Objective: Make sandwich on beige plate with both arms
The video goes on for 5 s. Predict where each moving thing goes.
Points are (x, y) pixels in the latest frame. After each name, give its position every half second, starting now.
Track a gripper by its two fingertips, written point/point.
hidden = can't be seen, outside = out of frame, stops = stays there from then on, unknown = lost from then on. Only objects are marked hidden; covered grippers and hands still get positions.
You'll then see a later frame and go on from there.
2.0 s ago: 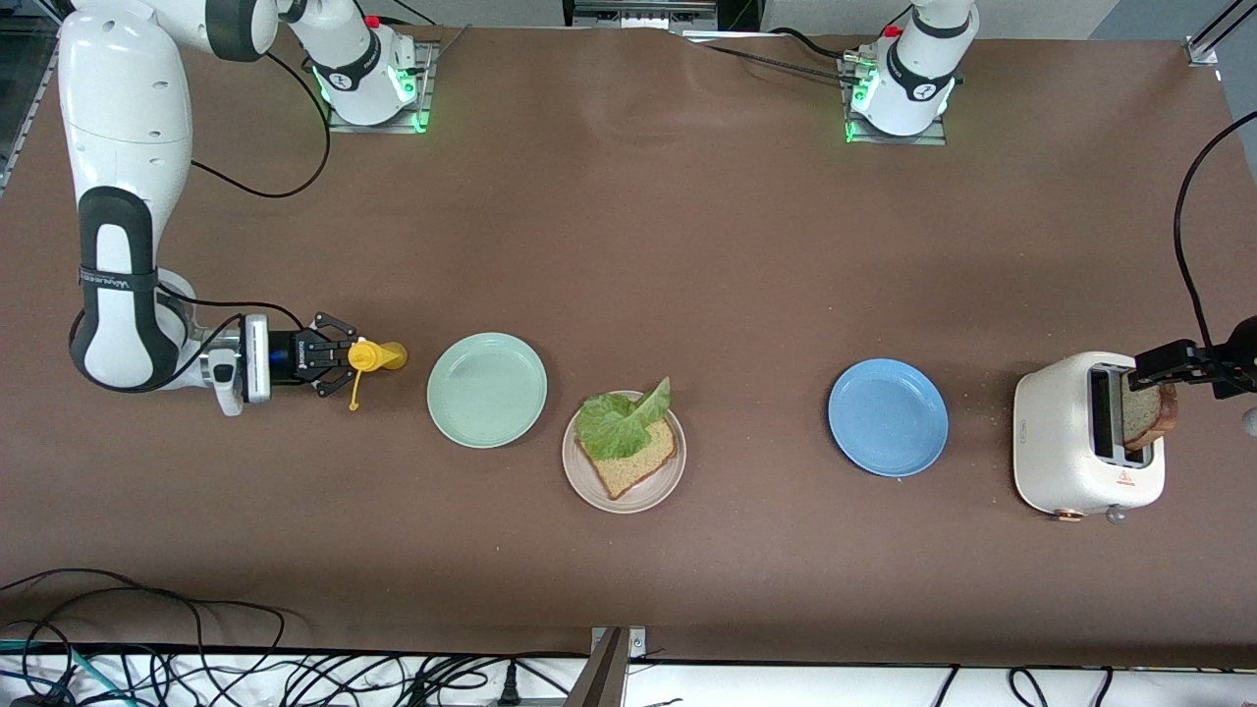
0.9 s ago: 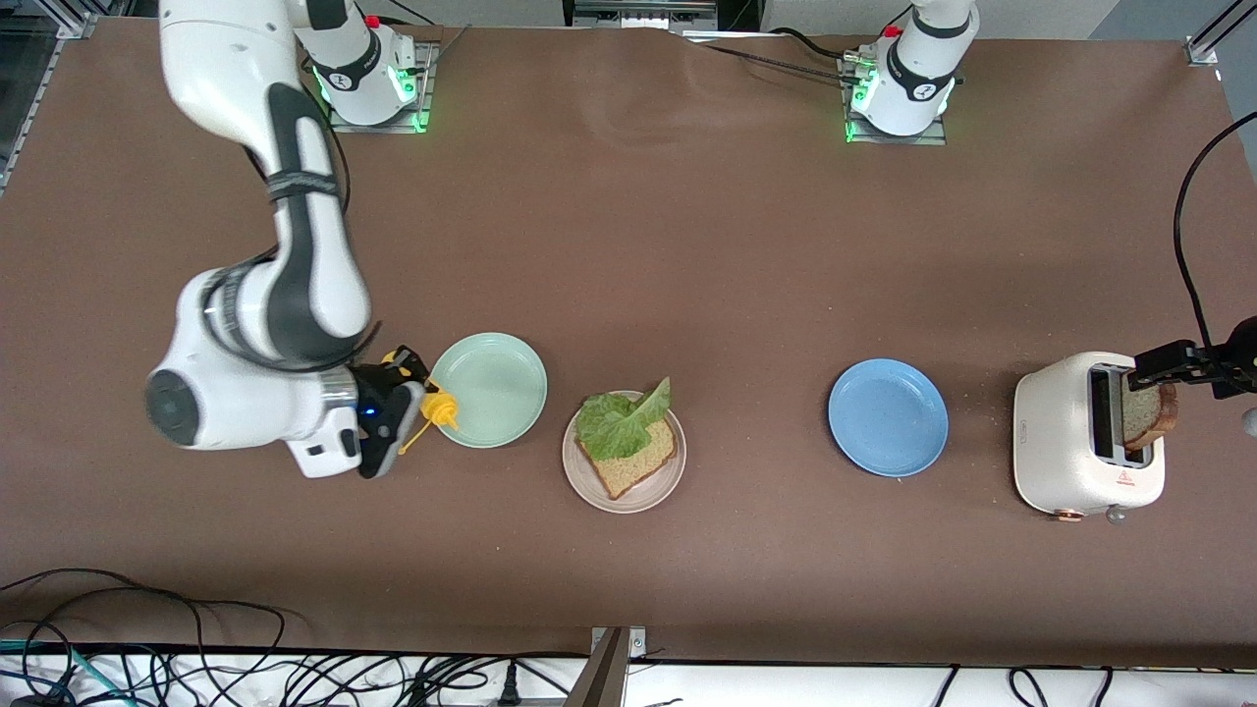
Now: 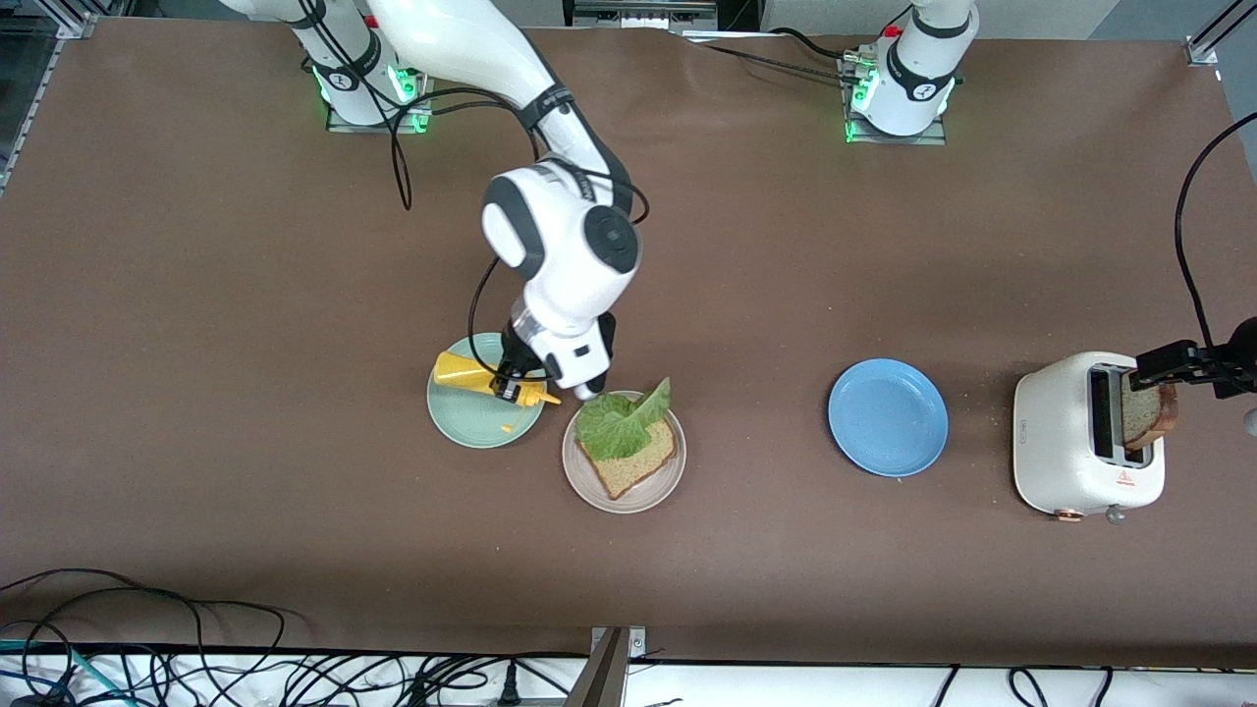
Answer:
yellow mustard bottle: (485, 379) (491, 379) (494, 380) (437, 397) (411, 377) (389, 355) (372, 340) (372, 340) (376, 354) (380, 363) (381, 365)
toasted bread slice: (1145, 410) (1145, 410) (1145, 410) (1145, 410) (1145, 410) (1145, 410) (1145, 410) (1156, 410) (1209, 399) (1119, 390) (946, 397)
robot's left gripper: (1136, 383)/(1214, 389) (1136, 383)/(1215, 389) (1136, 383)/(1215, 389) (1153, 381)/(1231, 392) (1174, 386)/(1251, 406) (1139, 391)/(1206, 412) (1130, 387)/(1175, 402) (1160, 394)/(1169, 397) (1241, 375)/(1249, 377) (1157, 360)/(1164, 362) (916, 356)/(921, 357)
robot's right gripper: (494, 387)/(495, 384) (511, 387)/(511, 384) (503, 386)/(504, 383) (447, 399)/(449, 396) (428, 378)/(429, 375) (399, 346)/(398, 342) (380, 329)/(378, 326) (377, 333)/(376, 330) (382, 350)/(381, 347) (389, 362)/(387, 356) (374, 382)/(366, 345)

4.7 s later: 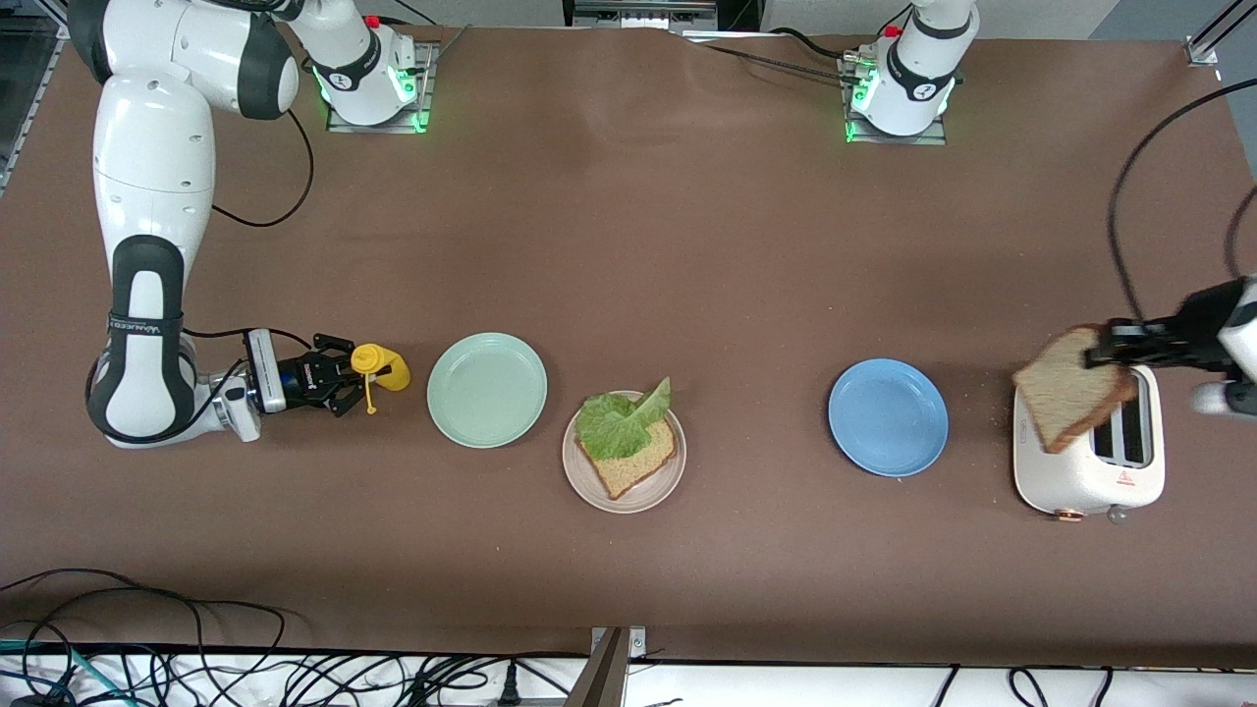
toasted bread slice: (1072, 387) (873, 403) (719, 418) (644, 435) (615, 446) (612, 448) (623, 457) stops
robot's left gripper: (1075, 359)/(1081, 361) (840, 369)/(845, 369) (718, 406)/(722, 405) (649, 411)/(653, 409) (609, 423)/(612, 421) (614, 429)/(618, 428) (620, 444)/(641, 433) (606, 426)/(647, 409) (600, 381)/(645, 369) (622, 349)/(673, 340) (816, 393)/(878, 380)
robot's right gripper: (390, 367)/(386, 353) (351, 385)/(341, 337) (287, 374)/(276, 318) (270, 374)/(262, 320) (208, 359)/(235, 313) (157, 295)/(216, 269) (148, 262)/(220, 259) (124, 229)/(196, 229) stops

